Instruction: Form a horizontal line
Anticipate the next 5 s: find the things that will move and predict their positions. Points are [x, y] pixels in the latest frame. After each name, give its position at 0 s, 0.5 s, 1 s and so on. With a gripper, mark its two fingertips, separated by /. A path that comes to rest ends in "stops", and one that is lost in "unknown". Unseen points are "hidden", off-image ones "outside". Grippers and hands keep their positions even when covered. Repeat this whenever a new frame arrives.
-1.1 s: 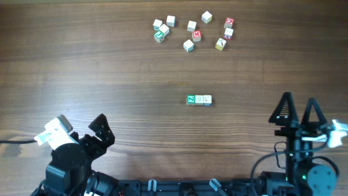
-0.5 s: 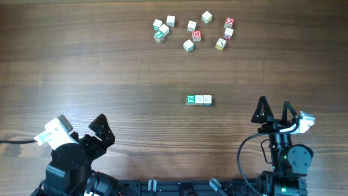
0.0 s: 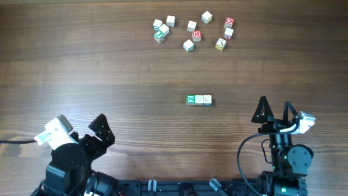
robot's left gripper: [77, 132]/[104, 116] [77, 132]/[103, 116] [71, 115]/[93, 101] [79, 110]/[103, 100] [85, 107]/[112, 102] stops
robot's right gripper: [263, 98]/[286, 103] [263, 98]/[286, 103] [263, 98]/[286, 103] [263, 98]/[286, 103] [263, 98]/[286, 103] [263, 98]/[286, 103] [250, 101]/[279, 99] stops

